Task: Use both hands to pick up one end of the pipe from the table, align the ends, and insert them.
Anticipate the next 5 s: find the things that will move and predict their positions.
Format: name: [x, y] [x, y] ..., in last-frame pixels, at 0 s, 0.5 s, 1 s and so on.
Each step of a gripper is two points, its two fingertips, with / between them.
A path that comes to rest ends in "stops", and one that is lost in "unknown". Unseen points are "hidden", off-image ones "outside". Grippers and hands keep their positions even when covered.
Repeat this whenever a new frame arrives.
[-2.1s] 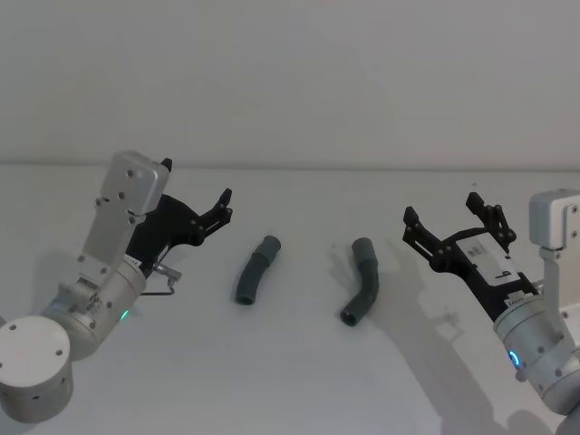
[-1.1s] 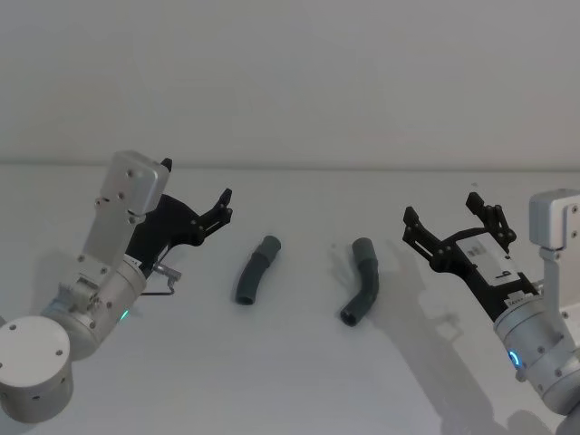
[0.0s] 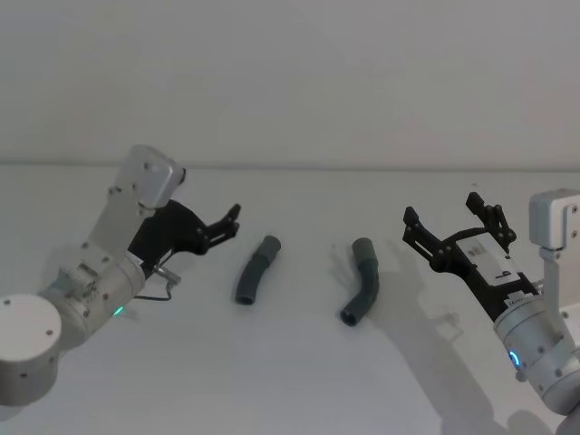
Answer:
robot's left gripper: [206, 173]/[256, 211] [229, 198]/[272, 239] [236, 219]/[278, 255] [242, 227]/[285, 260] [245, 228]/[289, 258] [247, 232]/[291, 261] [250, 238]/[294, 267] [259, 242]/[290, 262] [266, 247]/[282, 257] stops

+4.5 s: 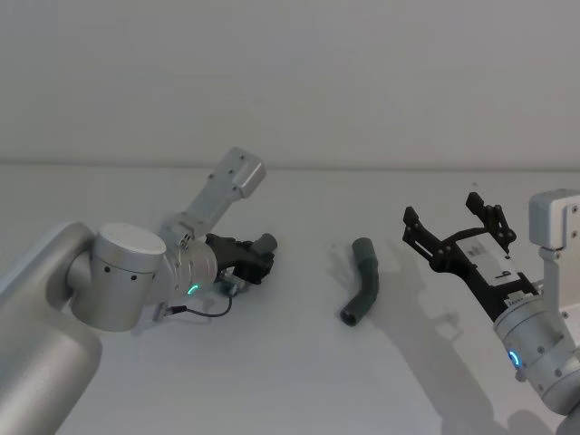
robot's right gripper: [415, 223]/[475, 208] [412, 228]/[472, 213] [408, 258]/[464, 240] [404, 286]/[456, 263] [386, 292]/[435, 264] [371, 285]/[418, 259] [361, 281]/[408, 259] [349, 283]/[397, 263] [343, 290]/[390, 270] [343, 294]/[390, 274] [345, 296]/[392, 278]

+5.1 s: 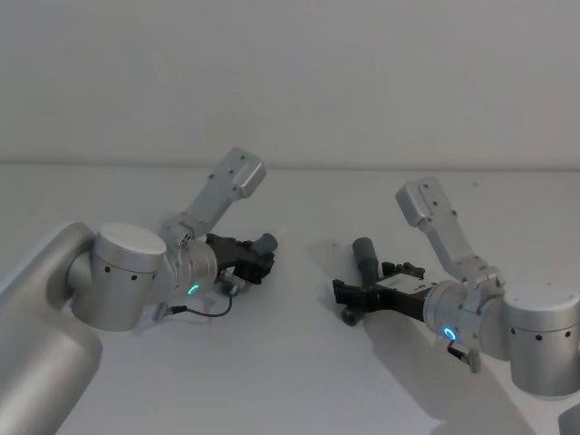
grey hose with white connector: [249, 259] [249, 259] [249, 259] [249, 259] [251, 258] [264, 245] [283, 224] [290, 210] [291, 211] [292, 216] [292, 221]
bent grey corrugated hose: [365, 283] [363, 284] [362, 286] [362, 286] [364, 285] [378, 274] [401, 256] [419, 252] [418, 256] [412, 262] [407, 267]
robot's left gripper: [267, 247]/[282, 257] [267, 247]/[282, 257] [267, 247]/[282, 257] [266, 247]/[282, 257] [267, 247]/[282, 257] [281, 235]/[296, 247] [304, 214]/[317, 227] [313, 202]/[325, 217] [324, 199]/[331, 217] [328, 207]/[332, 228] [321, 216]/[323, 238]
robot's right gripper: [345, 297]/[392, 279] [354, 294]/[382, 283] [362, 291]/[375, 286] [362, 291]/[375, 286] [362, 291]/[375, 286] [373, 278]/[386, 273] [400, 258]/[413, 252] [418, 257]/[430, 247] [415, 261]/[425, 249] [405, 267]/[414, 253] [403, 273]/[410, 259]

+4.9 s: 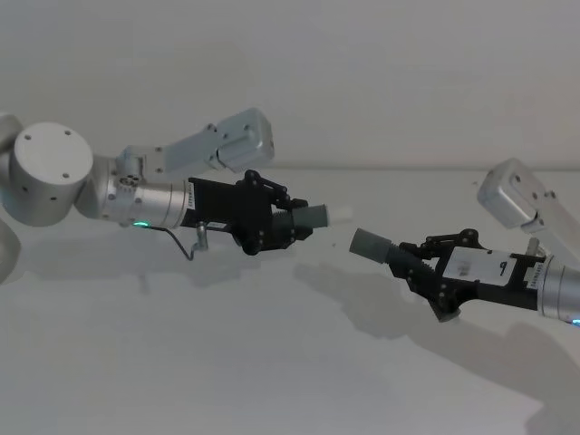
grey hose with white connector: [293, 219] [290, 228] [289, 233] [288, 237] [287, 240] [288, 243] [287, 247] [286, 248] [284, 248] [283, 253] [282, 255]
robot's left gripper: [322, 214]/[325, 236] [319, 223]/[320, 245] [320, 233]/[320, 255] [319, 236]/[319, 259] [318, 236]/[318, 259] [318, 239]/[318, 262] [319, 244]/[318, 267] [317, 243]/[316, 267] [316, 243]/[315, 267] [314, 251]/[313, 274] [313, 253]/[312, 277]
robot's right gripper: [403, 272]/[410, 258] [405, 276]/[412, 261] [402, 279]/[409, 264] [401, 279]/[408, 264] [401, 276]/[408, 262] [398, 271]/[405, 256] [391, 270]/[398, 254] [388, 272]/[395, 256] [389, 273]/[396, 258] [391, 276]/[398, 260] [392, 278]/[398, 262]

